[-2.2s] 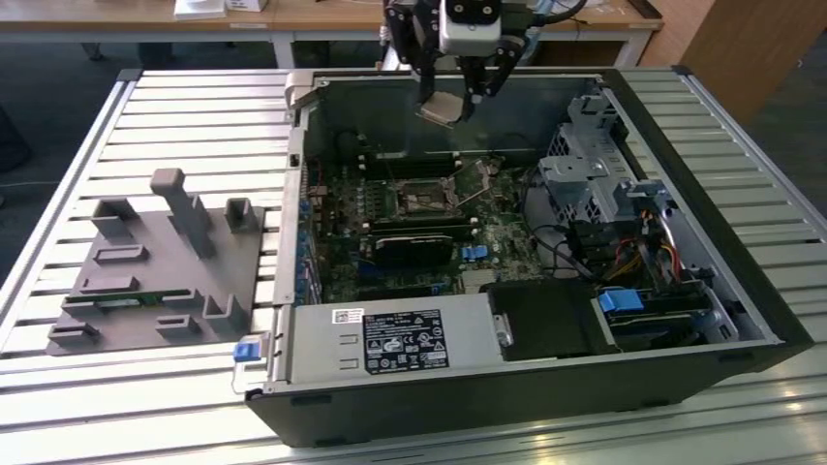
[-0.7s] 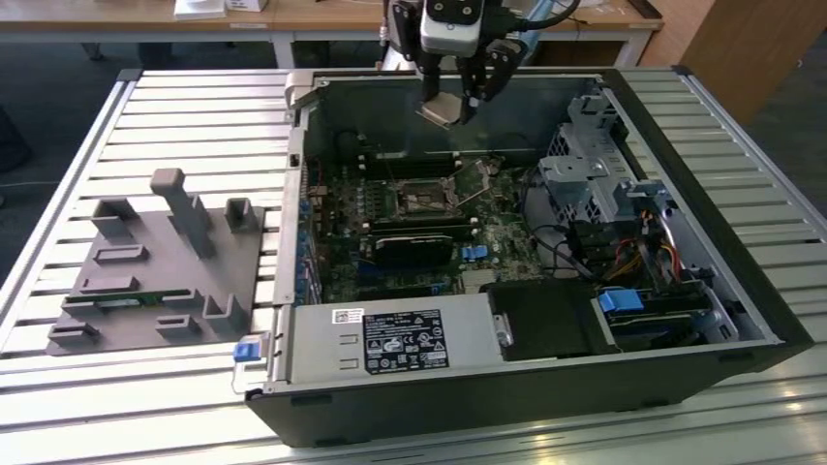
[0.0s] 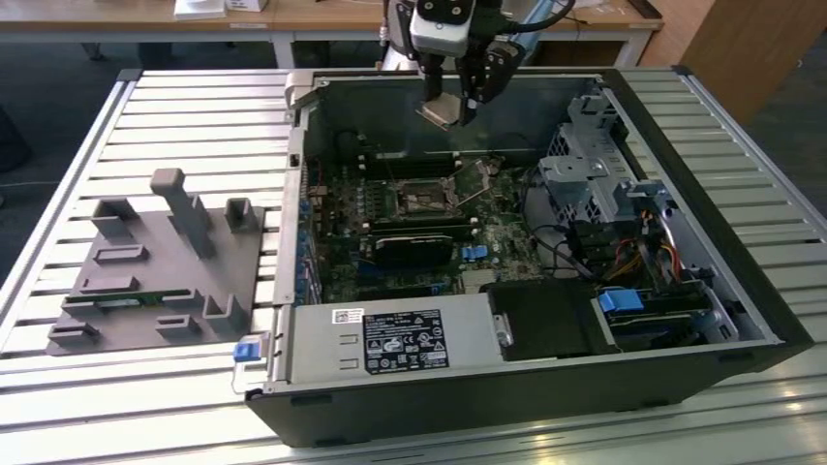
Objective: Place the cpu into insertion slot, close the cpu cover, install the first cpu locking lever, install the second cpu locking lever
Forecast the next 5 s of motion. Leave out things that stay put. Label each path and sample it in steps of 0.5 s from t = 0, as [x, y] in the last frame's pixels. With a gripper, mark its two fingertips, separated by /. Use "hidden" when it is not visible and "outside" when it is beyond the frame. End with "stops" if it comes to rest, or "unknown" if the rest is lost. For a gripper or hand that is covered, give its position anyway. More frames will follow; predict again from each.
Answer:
silver CPU chip: [443, 111] [443, 113] [443, 114] [444, 116] [445, 119] [445, 121] [444, 124] stops
gripper: [463, 132]/[434, 113] [462, 134]/[436, 113] [462, 136]/[438, 115] [461, 140]/[440, 117] [459, 143]/[441, 120] [459, 146]/[443, 122] [458, 148]/[443, 124] stops

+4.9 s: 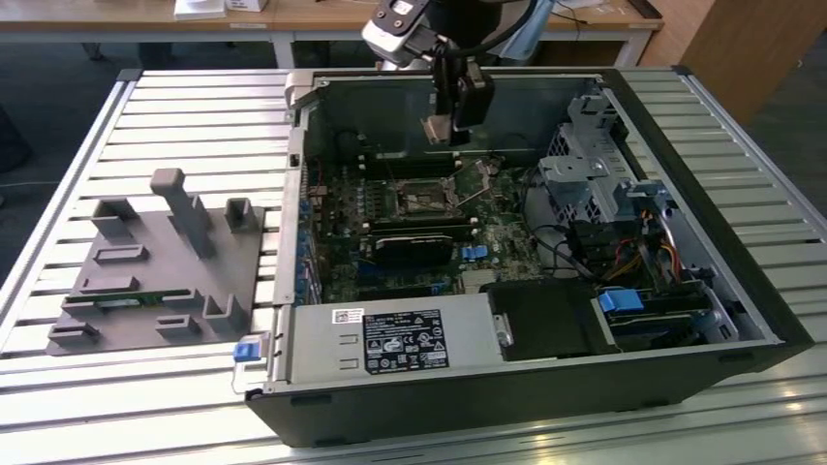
silver CPU chip: [442, 129] [442, 130] [442, 132] [441, 136] [440, 139] [439, 142] [439, 144] [439, 146] [438, 148] stops
gripper: [456, 153]/[445, 128] [455, 155]/[445, 130] [455, 157]/[445, 132] [455, 159]/[445, 135] [454, 163]/[444, 138] [454, 165]/[444, 140] [453, 167]/[443, 143] [453, 169]/[443, 145] [453, 172]/[443, 147] stops

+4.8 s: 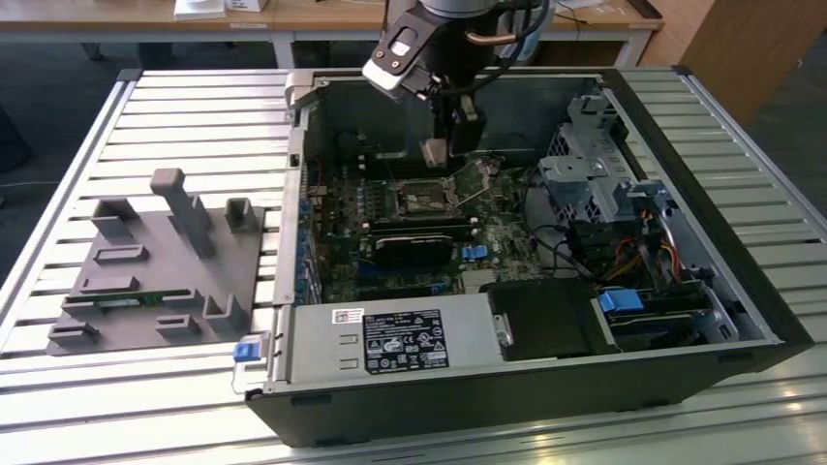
silver CPU chip: [438, 152] [438, 155] [438, 157] [438, 159] [437, 161] [437, 162] [437, 164] [436, 167] stops
gripper: [452, 175]/[442, 151] [452, 177]/[442, 153] [451, 179]/[442, 154] [451, 181]/[442, 156] [451, 183]/[441, 158] [451, 185]/[441, 160] [450, 187]/[441, 162] [450, 190]/[440, 165] stops

